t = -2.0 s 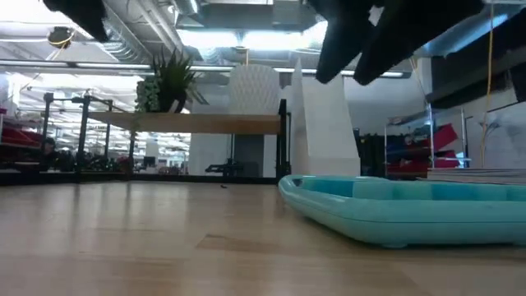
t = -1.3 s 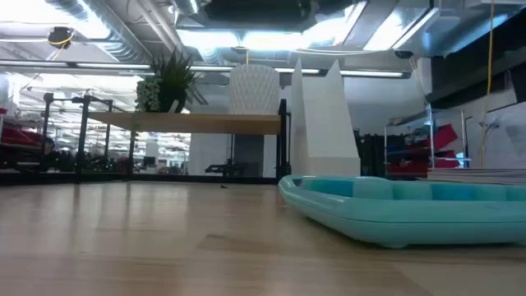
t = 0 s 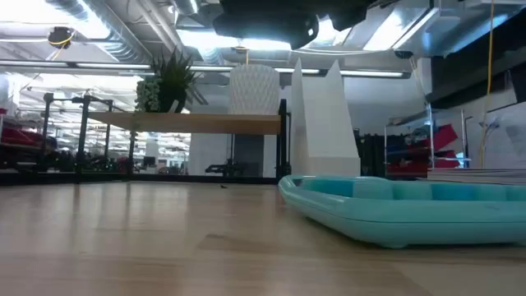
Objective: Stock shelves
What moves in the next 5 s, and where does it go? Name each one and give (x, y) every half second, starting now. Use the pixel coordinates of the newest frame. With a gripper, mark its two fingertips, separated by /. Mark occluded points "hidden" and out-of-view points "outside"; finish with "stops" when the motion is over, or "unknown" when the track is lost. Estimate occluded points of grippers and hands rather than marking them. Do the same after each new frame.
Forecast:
gold wire pen holder: hidden (8, 86) (86, 115) (105, 147) (108, 156) (100, 157) stops
left gripper: outside outside (119, 104)/(123, 100) (119, 135)/(124, 131) (122, 138)/(127, 135) (110, 133)/(115, 129) (97, 108)/(104, 105) (85, 78)/(93, 75) outside outside outside

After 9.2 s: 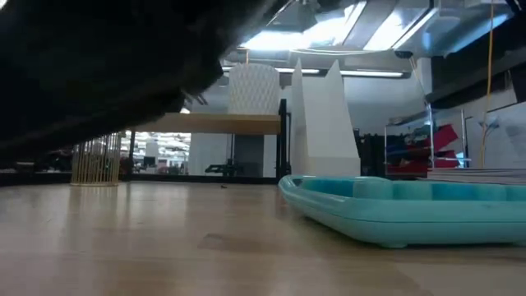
pink and white stapler: hidden hidden (45, 53) (50, 67) (58, 90) (47, 108) (49, 119) (109, 137) (182, 163) (184, 163) (192, 163)
right gripper: outside outside (242, 83)/(298, 65) (229, 93)/(287, 82) (208, 109)/(269, 110) (112, 63)/(145, 94) (74, 60)/(77, 116) (139, 113)/(137, 167) (208, 140)/(228, 168) (282, 114)/(301, 133) (406, 56)/(420, 60)

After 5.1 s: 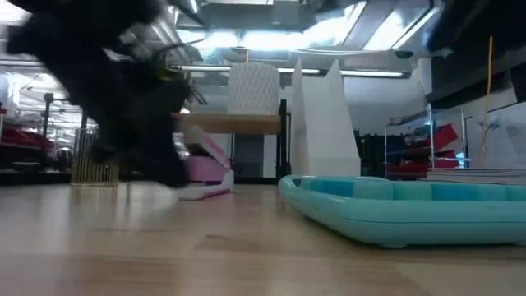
pink and white stapler: (200, 164) (217, 165) (233, 166) (258, 167) stops
teal calculator: (411, 210) (411, 210) (411, 210) (411, 210) (411, 210) (411, 210) (409, 211) (380, 208) (316, 201) (264, 195) (269, 194)
left gripper: (175, 187)/(187, 183) (177, 189)/(185, 186) (199, 183)/(207, 180) (231, 182)/(240, 177) (231, 153)/(239, 146) (207, 118)/(214, 110) (185, 122)/(192, 111) (196, 148)/(204, 133) (173, 102)/(181, 89) (155, 93)/(163, 82) (174, 170)/(185, 158)
right gripper: (423, 48)/(436, 51) outside outside outside outside outside (368, 179)/(378, 180) (356, 169)/(371, 170) (323, 132)/(352, 131) (320, 129)/(350, 129) (339, 174)/(370, 197)

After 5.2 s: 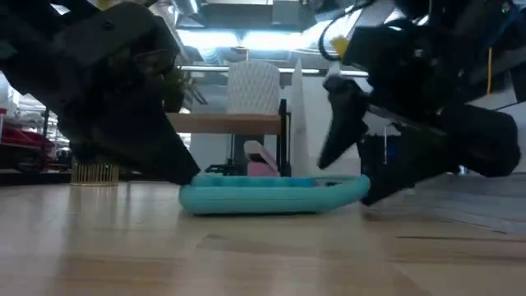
teal calculator: (273, 194) (271, 166) (220, 122) (111, 118) (130, 165) (140, 171) (147, 181) (146, 181) (140, 180) (136, 179) (136, 179)
stack of notebooks: (475, 200) (473, 173) (477, 199) stops
left gripper: (186, 185)/(198, 172) (187, 199)/(199, 187) (152, 72)/(159, 64) outside outside outside outside (58, 67)/(64, 57) (34, 129)/(43, 123) (31, 130)/(39, 125) outside
right gripper: (321, 168)/(366, 204) (291, 141)/(311, 175) (279, 98)/(270, 127) (153, 105)/(143, 127) (158, 146)/(155, 165) (166, 143)/(168, 171) (177, 144)/(182, 160) (177, 164)/(181, 166) (173, 179)/(177, 183) (188, 150)/(192, 156) (229, 111)/(234, 119)

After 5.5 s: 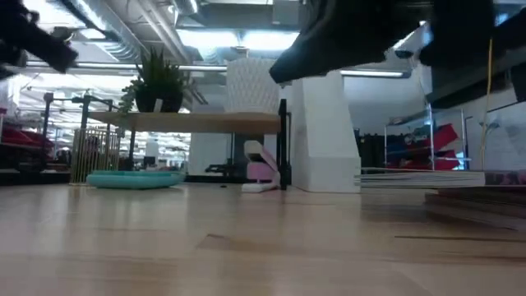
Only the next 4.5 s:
small clear tub of clips: hidden hidden hidden (137, 149) (161, 171) (188, 178) (231, 179) (234, 180) (228, 179) (222, 178)
left gripper: outside outside outside (152, 145)/(157, 138) (167, 141)/(171, 136) (170, 162)/(177, 159) (198, 183)/(206, 181) (190, 171)/(197, 170) (234, 183)/(261, 177) (218, 190)/(243, 191)
right gripper: (270, 72)/(277, 82) (272, 76)/(280, 88) (270, 74)/(277, 86) (269, 74)/(277, 86) (273, 80)/(281, 91) (274, 81)/(282, 92) (275, 81)/(283, 92) (280, 90)/(290, 102) (294, 102)/(305, 114) (298, 99)/(309, 112)

